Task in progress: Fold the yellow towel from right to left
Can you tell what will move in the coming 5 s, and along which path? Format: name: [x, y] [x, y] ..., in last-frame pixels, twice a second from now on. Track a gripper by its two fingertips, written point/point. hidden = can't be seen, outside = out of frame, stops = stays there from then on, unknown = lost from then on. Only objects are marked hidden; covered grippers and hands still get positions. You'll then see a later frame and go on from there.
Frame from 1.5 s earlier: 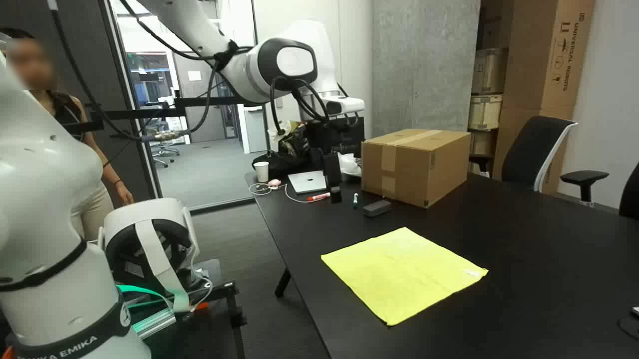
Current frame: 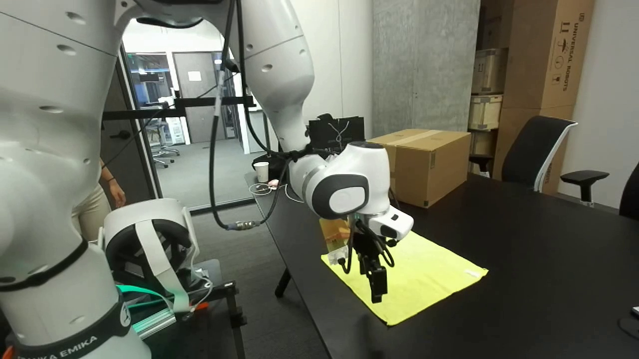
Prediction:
yellow towel: [402, 272] [402, 272] [402, 272] [402, 272] [399, 275] [393, 277] [393, 276] [394, 271] [394, 266] [374, 256] [359, 249]
gripper: [377, 301]/[365, 275] [395, 318]/[383, 290] [406, 334]/[393, 304] [402, 332]/[391, 306] [384, 327]/[377, 309] [366, 317]/[364, 313] [361, 309]/[360, 306] [371, 288]/[370, 285] [369, 258]/[367, 256] [348, 242]/[345, 242] [337, 231]/[334, 231]

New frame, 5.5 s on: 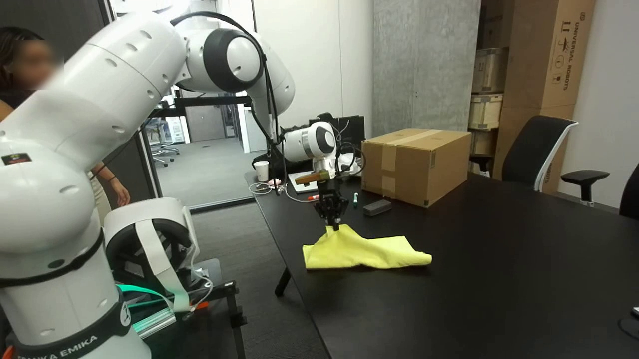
gripper: [337, 230]/[333, 231] [348, 224]/[332, 226] [371, 221]/[350, 224] [400, 225]/[383, 226] [406, 240]/[393, 240] [403, 243]/[391, 244] [403, 243]/[391, 244] [410, 245]/[398, 244] [414, 250]/[402, 246] stops

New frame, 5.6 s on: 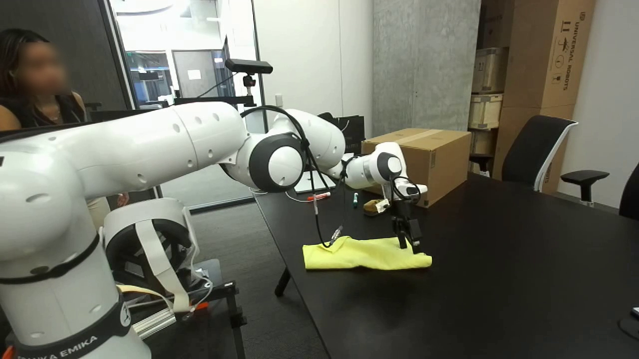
yellow towel: [364, 254] [364, 254] [364, 254] [365, 255] [365, 256] [366, 257] [368, 258] [369, 261] [372, 267] [365, 273] [356, 276]
gripper: [418, 253]/[406, 249] [418, 252]/[406, 248] [417, 252]/[404, 247] [409, 250]/[395, 244] [405, 256]/[392, 249] [408, 260]/[396, 253] [406, 258]/[394, 252] [406, 273]/[394, 264] [406, 289]/[397, 278] [390, 302]/[386, 290] [364, 302]/[364, 290]

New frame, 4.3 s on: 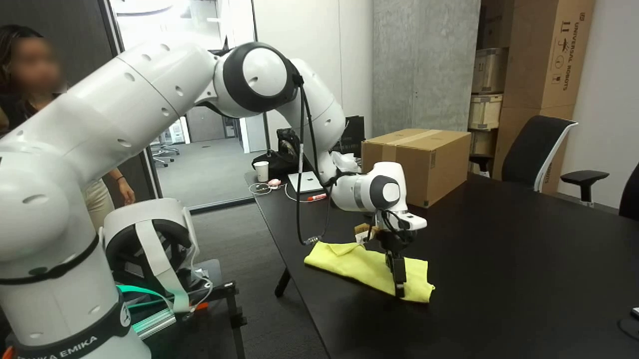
yellow towel: [371, 270] [359, 276] stops
gripper: [401, 296]/[394, 284] [373, 305]/[372, 292] [363, 297]/[363, 284] [387, 296]/[386, 279] [403, 309]/[402, 288] [409, 321]/[408, 297] [409, 323]/[409, 298] [409, 323]/[408, 299] [404, 324]/[403, 299] [402, 321]/[401, 299] [401, 312]/[400, 304]

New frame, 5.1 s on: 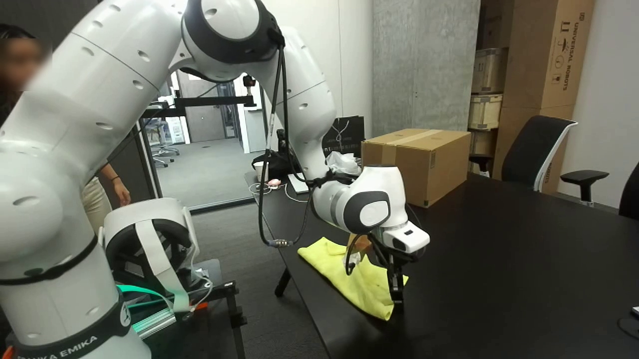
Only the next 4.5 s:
gripper: [400, 309]/[399, 305] [396, 310]/[396, 307] [399, 302]/[399, 300] [405, 279]/[405, 278] [420, 244]/[419, 243] [425, 242]/[424, 240] [432, 259]/[428, 250] [407, 253]/[400, 241] [366, 231]/[359, 220] [336, 191]/[329, 185]

